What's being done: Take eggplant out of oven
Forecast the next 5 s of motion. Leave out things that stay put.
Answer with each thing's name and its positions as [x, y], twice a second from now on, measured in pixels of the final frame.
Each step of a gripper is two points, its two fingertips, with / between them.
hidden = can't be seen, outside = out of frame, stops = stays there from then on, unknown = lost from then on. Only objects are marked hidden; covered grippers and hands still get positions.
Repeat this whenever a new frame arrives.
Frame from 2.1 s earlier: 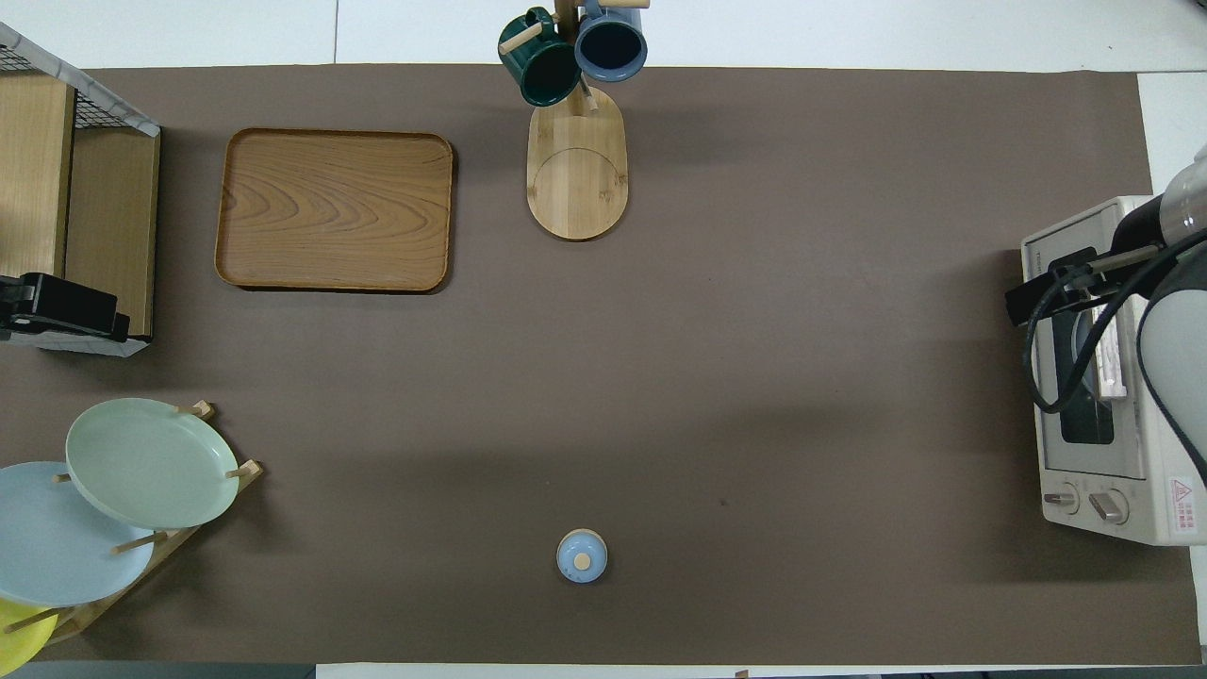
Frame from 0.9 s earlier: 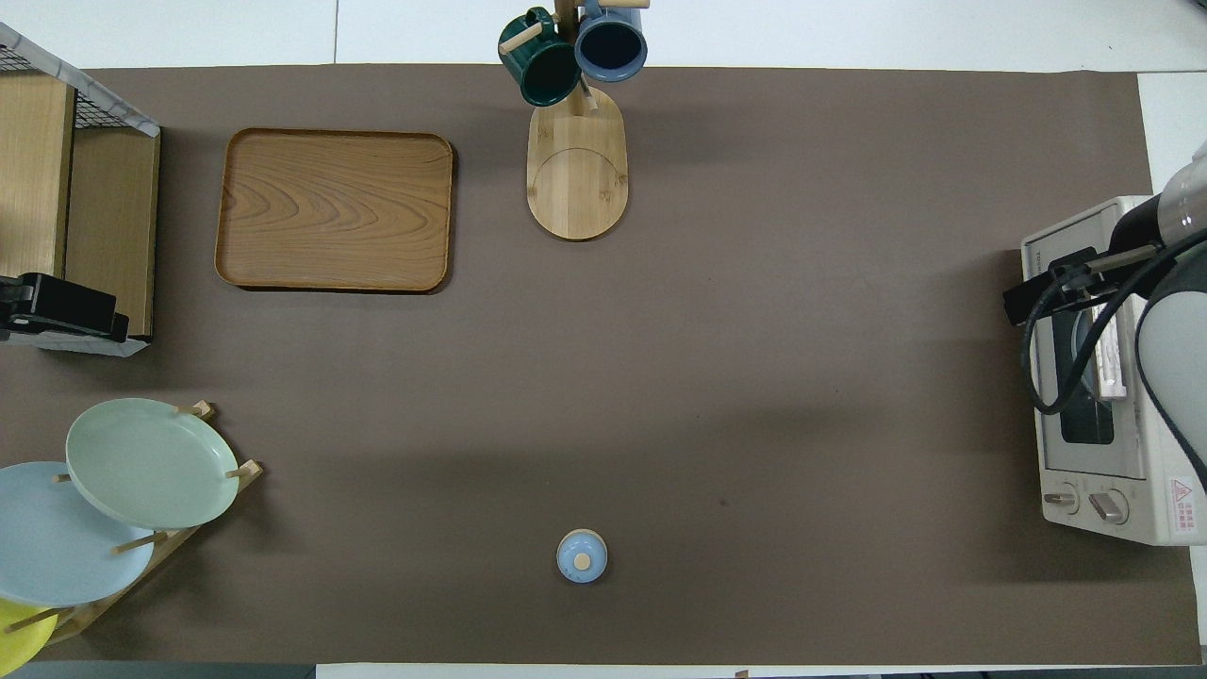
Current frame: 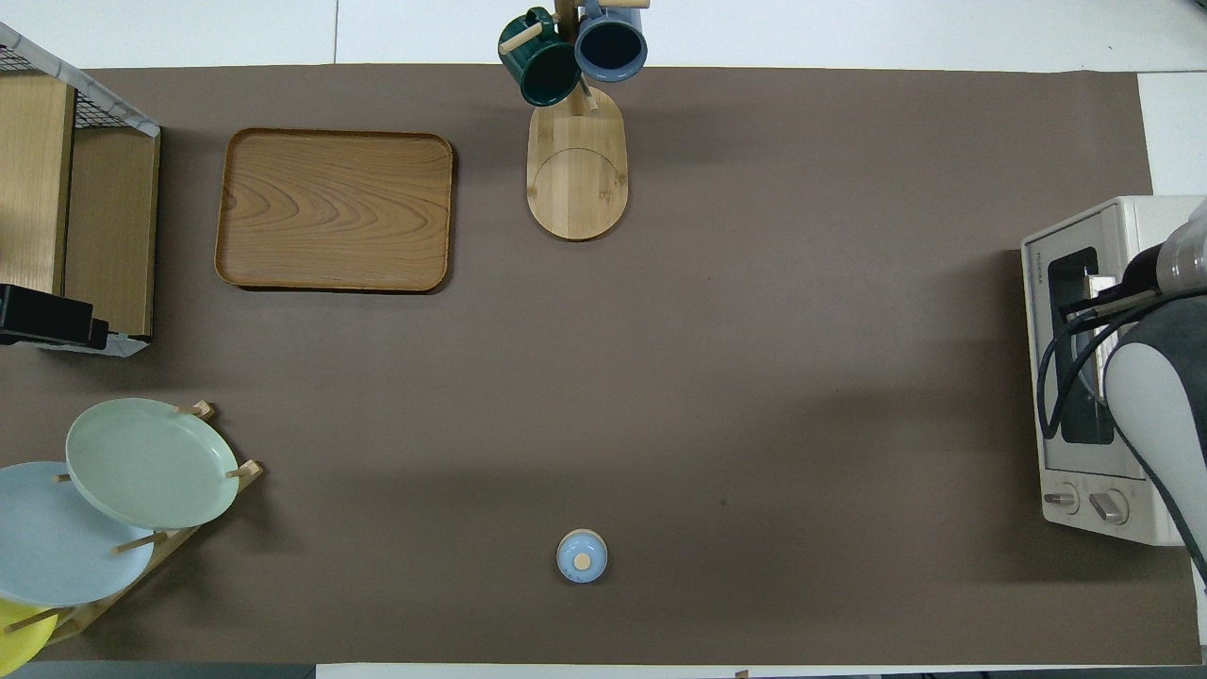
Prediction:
toaster oven door: [1083, 347] [1083, 347] [1083, 347] [1075, 347] [1051, 347] [1006, 349] [980, 353] stops
robot's left gripper: [90, 333]/outside [89, 309]/outside [144, 252]/[44, 253] [174, 239]/[81, 240] [241, 209]/[160, 209] [267, 198]/[190, 197] [220, 191]/[131, 189] [165, 237]/[63, 233] [160, 266]/[56, 262] stops
robot's right gripper: [1086, 316]/[1085, 316] [1097, 326]/[1096, 326] [1101, 333]/[1100, 333] [1080, 330]/[1079, 330] [998, 333]/[997, 334] [929, 334]/[929, 335] [907, 339]/[906, 339] [894, 341]/[894, 342] [928, 327]/[888, 335] [1006, 339]/[962, 346] [1000, 347]/[961, 355]

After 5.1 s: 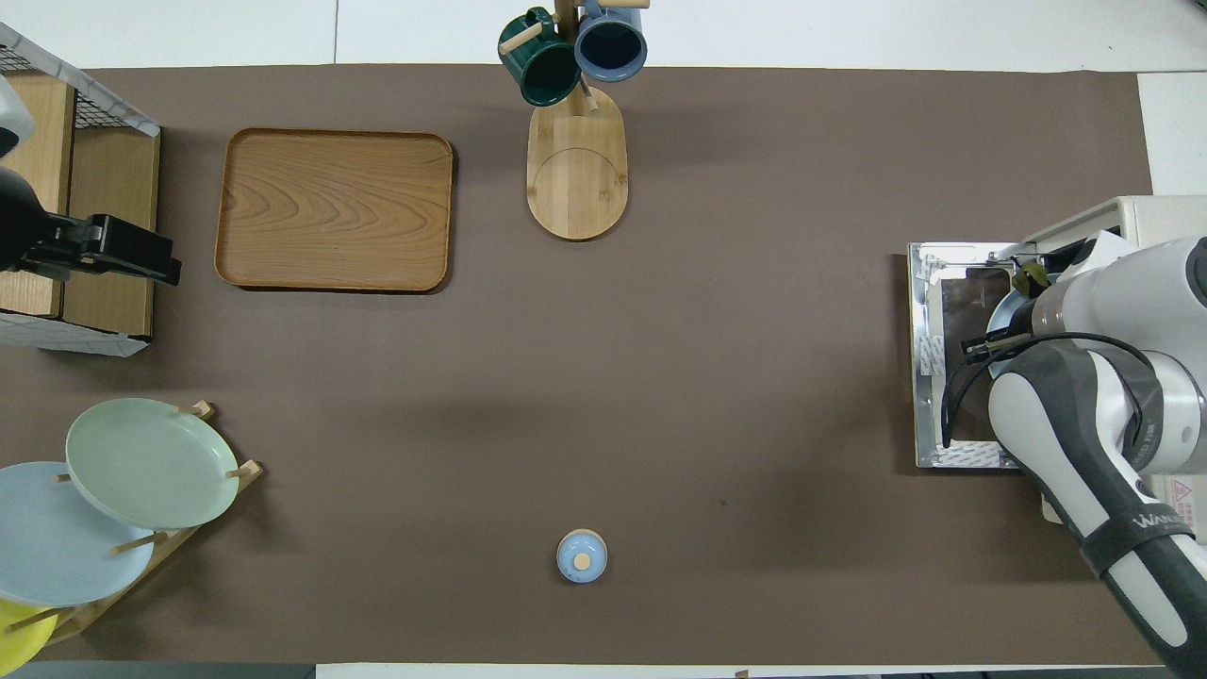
light blue plate: [1056, 338] hidden [781, 368] [677, 397] [610, 416] [594, 421] stops
dark purple eggplant: [1069, 313] [987, 298] [848, 324] [684, 370] [617, 401] hidden hidden [598, 417] stops
robot's left gripper: [165, 270]/[61, 266] [163, 273]/[59, 270] [171, 297]/[68, 294] [176, 318]/[74, 315] [176, 320]/[74, 317] [182, 311]/[83, 309] [275, 311]/[180, 326] [442, 329]/[368, 386] [562, 354]/[514, 418] [618, 384]/[574, 438] [620, 384]/[581, 431]
robot's right gripper: [996, 348]/[968, 354] [930, 343]/[928, 344] [772, 383]/[770, 384] [602, 425]/[600, 425] [534, 442]/[532, 442] [529, 416]/[499, 424] [722, 327]/[709, 332] [840, 333]/[839, 333] [865, 344]/[864, 345] [876, 349]/[876, 349] [889, 353]/[888, 353]

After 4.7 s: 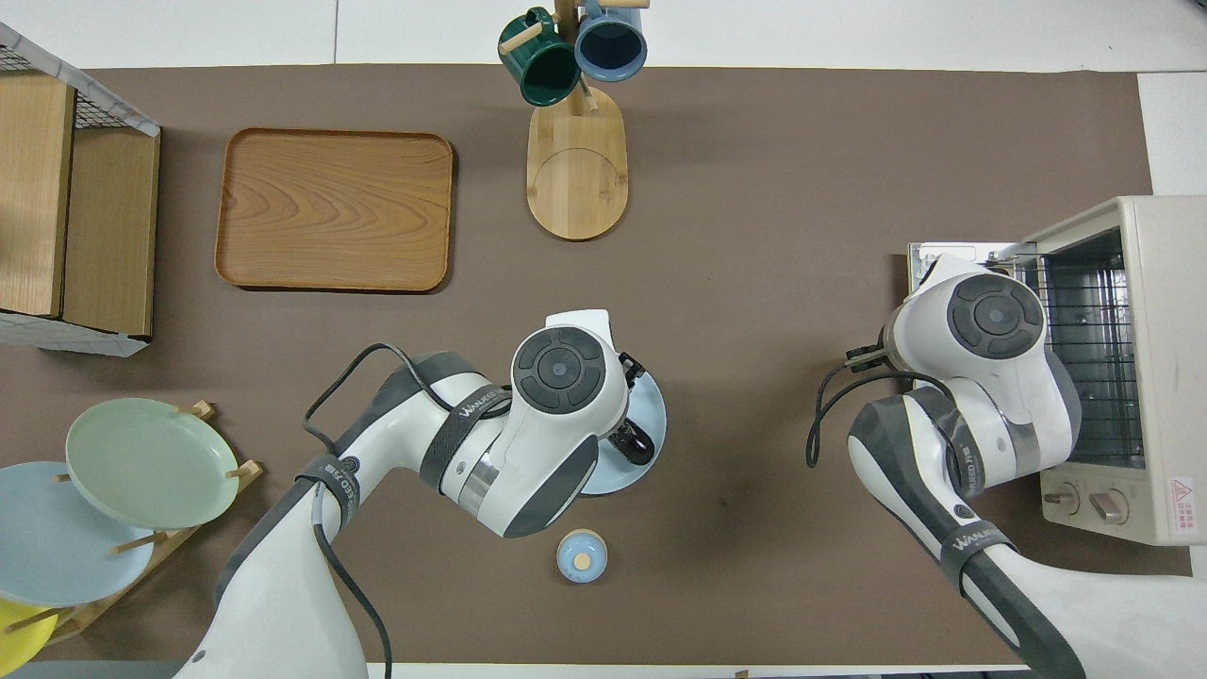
toaster oven door: [975, 355] [975, 354] [981, 353] [1045, 348] [1078, 347] stops
dark purple eggplant: [598, 417] [598, 417] [597, 414] [525, 355] [480, 322] [376, 248] [328, 209] stops
robot's left gripper: [621, 384]/[579, 437] [617, 390]/[584, 431] [613, 402]/[594, 426] [565, 357]/[546, 376] [406, 283]/[380, 293] [340, 237]/[315, 241] [337, 210]/[315, 214] [346, 201]/[295, 209] [303, 179]/[230, 197] [211, 241]/[114, 262] [216, 309]/[118, 329]
robot's right gripper: [884, 354]/[884, 354] [897, 350]/[897, 350] [911, 347]/[911, 347] [1031, 333]/[1031, 333] [1097, 340]/[1096, 340] [1097, 323]/[1086, 327] [1104, 312]/[1029, 336] [1108, 315]/[1013, 342] [1111, 314]/[1015, 341] [1129, 305]/[1031, 330] [1132, 302]/[1034, 326]

